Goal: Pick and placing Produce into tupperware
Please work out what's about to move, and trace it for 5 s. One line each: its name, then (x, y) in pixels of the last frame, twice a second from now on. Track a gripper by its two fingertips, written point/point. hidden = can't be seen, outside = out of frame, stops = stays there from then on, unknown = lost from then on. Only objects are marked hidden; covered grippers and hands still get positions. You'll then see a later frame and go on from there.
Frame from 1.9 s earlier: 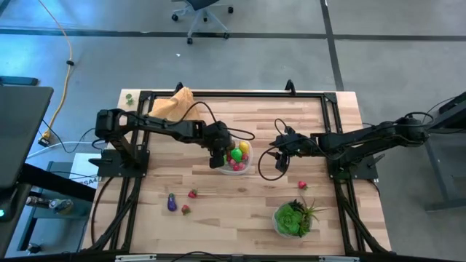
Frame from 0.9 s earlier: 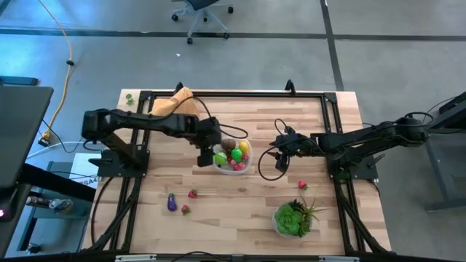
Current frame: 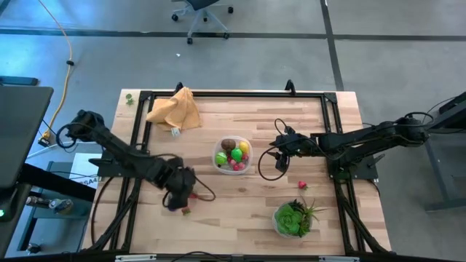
robot's left gripper: (186, 181)/(187, 190) (188, 185)/(189, 195) (189, 187)/(190, 196) (191, 188)/(192, 197) (192, 189)/(193, 198) (194, 189)/(195, 198) (197, 190)/(197, 199) (203, 190)/(201, 199) (203, 192)/(201, 201) (205, 193)/(203, 201) (207, 192)/(204, 201)

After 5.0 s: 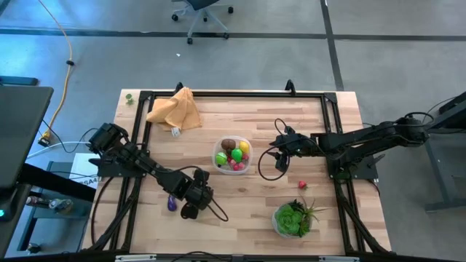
robot's left gripper: (207, 192)/(204, 201) (207, 192)/(204, 200) (207, 193)/(205, 200) (208, 192)/(205, 199) (214, 175)/(213, 183) (229, 150)/(228, 158) (233, 156)/(232, 163) (233, 157)/(232, 164) (233, 158)/(232, 165) (233, 156)/(231, 166) (232, 152)/(229, 164)

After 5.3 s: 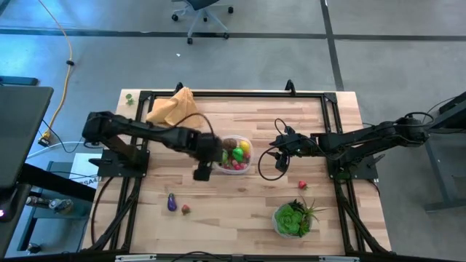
robot's left gripper: (216, 157)/(213, 169) (186, 181)/(186, 193) (177, 188)/(184, 196) (166, 205)/(177, 205) (162, 209)/(174, 207) (165, 207)/(176, 205) stops

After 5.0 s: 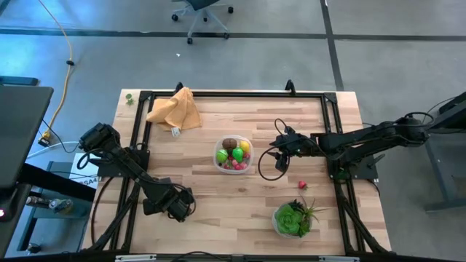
robot's left gripper: (165, 206)/(178, 203) (166, 207)/(177, 204) (167, 208)/(175, 205) (167, 207)/(175, 205) (168, 203)/(176, 201) (170, 191)/(178, 192) (179, 179)/(185, 184) (184, 177)/(188, 184) (195, 163)/(199, 170) (219, 144)/(222, 151) (228, 148)/(229, 155)

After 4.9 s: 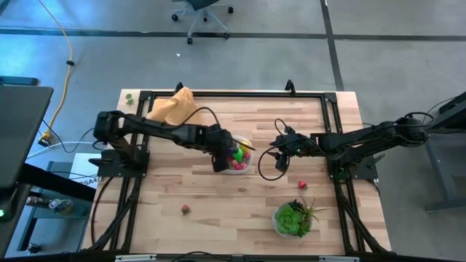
robot's left gripper: (227, 147)/(228, 154) (229, 151)/(230, 159) (228, 154)/(229, 161) (228, 152)/(229, 161) (228, 150)/(229, 162) (212, 157)/(212, 169) (187, 188)/(189, 196) (175, 205)/(183, 206) (180, 208)/(189, 207) stops

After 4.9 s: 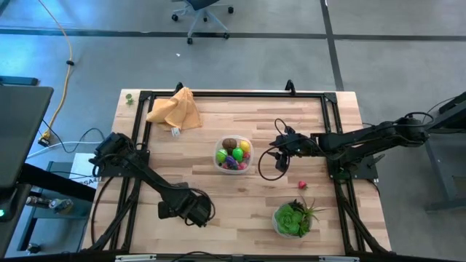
robot's left gripper: (180, 210)/(191, 209) (179, 210)/(190, 208) (180, 211)/(190, 209) (180, 210)/(190, 209) (182, 209)/(189, 208) (182, 208)/(190, 207) (187, 196)/(194, 196) (198, 170)/(205, 173) (217, 150)/(221, 156) (221, 142)/(225, 147) (221, 143)/(225, 149)

